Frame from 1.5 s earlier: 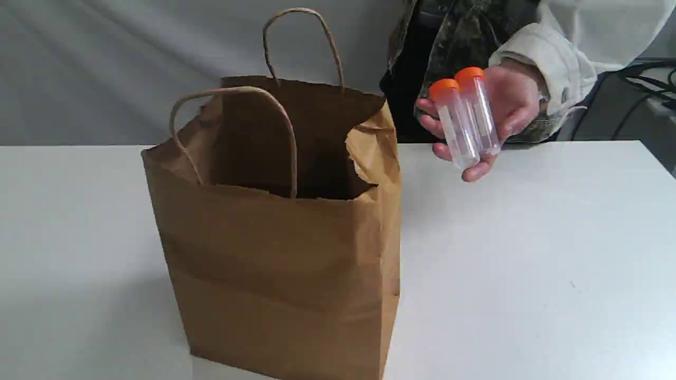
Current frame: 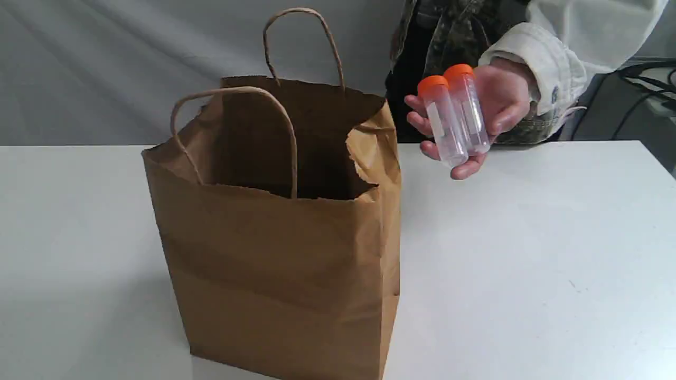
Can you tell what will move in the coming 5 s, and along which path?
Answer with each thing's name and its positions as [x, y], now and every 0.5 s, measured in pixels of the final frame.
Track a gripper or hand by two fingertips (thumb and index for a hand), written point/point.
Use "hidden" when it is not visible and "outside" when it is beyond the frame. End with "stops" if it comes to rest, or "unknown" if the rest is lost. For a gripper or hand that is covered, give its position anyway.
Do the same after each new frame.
brown paper bag: [277, 227] [277, 227] [277, 227] [277, 227] [277, 227] [274, 228] [269, 229] [270, 229] [271, 229] [272, 229] [235, 220]
clear tube with orange cap: [444, 120] [449, 125] [454, 130] [464, 132] [477, 132] [470, 128] [469, 126] [470, 127] [470, 127] [471, 127] [459, 116]
clear tube with orange cap: [467, 110] [472, 114] [477, 119] [487, 120] [500, 120] [493, 118] [492, 117] [492, 117] [492, 117] [493, 117] [487, 107]
left gripper: outside outside outside outside outside outside outside [86, 139]/[59, 96] [207, 114]/[175, 79] [295, 114]/[279, 93] outside
right gripper: outside outside outside outside [349, 80]/[387, 105] [353, 141]/[382, 156] [358, 151]/[372, 163] [357, 151]/[372, 163] [359, 151]/[373, 163] [363, 150]/[376, 163] [388, 201]/[397, 211]
hand on the right: [491, 131]/[454, 175] [496, 135]/[459, 180] [502, 139]/[465, 184] [511, 141]/[475, 185] [524, 141]/[488, 184] [514, 138]/[478, 180] [512, 137]/[476, 178] [512, 137]/[477, 178] [513, 137]/[478, 177] [513, 137]/[478, 177] outside

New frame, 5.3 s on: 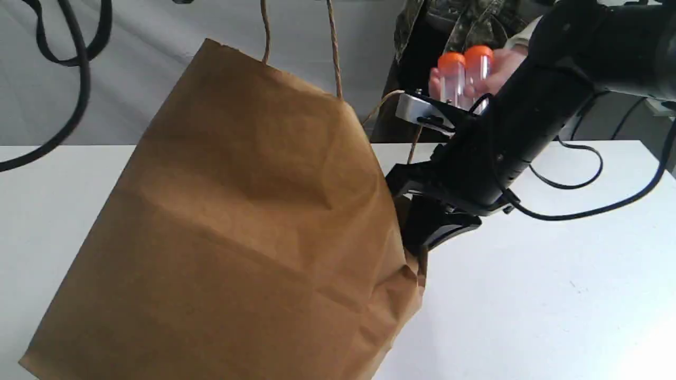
brown paper bag: [230, 232] [219, 225] [220, 222] [261, 201] [281, 184] [286, 200] [287, 213] stops
clear tube with orange cap: [452, 93] [312, 55] hidden hidden hidden hidden hidden hidden hidden hidden hidden
clear tube with orange cap: [478, 87] [346, 45] hidden hidden hidden hidden hidden hidden hidden hidden hidden
left gripper: outside outside outside [330, 17]/[317, 2] [282, 64]/[261, 48] [275, 54]/[239, 30] [278, 38]/[232, 8] outside outside outside outside
right gripper: [405, 243]/[413, 252] [398, 240]/[407, 249] [396, 233]/[404, 242] [394, 146]/[400, 155] [388, 110]/[395, 119] [373, 108]/[396, 114] [362, 109]/[397, 114] outside outside outside outside
hand on the right: [492, 97]/[465, 129] [340, 62]/[367, 127] [377, 70]/[374, 66] [466, 144]/[476, 148] [489, 151]/[499, 162] [491, 131]/[499, 142] [492, 119]/[499, 130] outside outside outside outside

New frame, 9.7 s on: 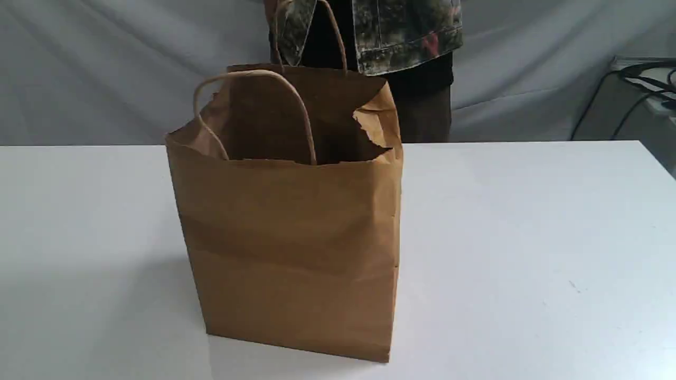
hand on the right: outside outside outside outside outside outside outside [471, 98]/[482, 102] [448, 99]/[451, 107] [440, 99]/[442, 109] [440, 99]/[443, 109]

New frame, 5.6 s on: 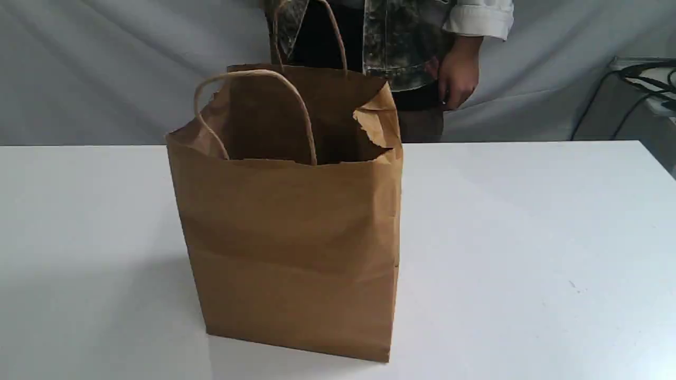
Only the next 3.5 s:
hand on the right: [441, 99]/[446, 109] [445, 100]/[446, 110] [459, 96]/[457, 106] [483, 102]/[480, 112] [509, 111]/[505, 120] [502, 120]/[499, 129] [438, 120]/[439, 129] [385, 105]/[392, 114]
hand on the left: outside outside [292, 59]/[287, 70] [306, 57]/[300, 68] [324, 54]/[317, 66] [329, 51]/[322, 64] [283, 55]/[276, 67] [228, 69]/[223, 81]

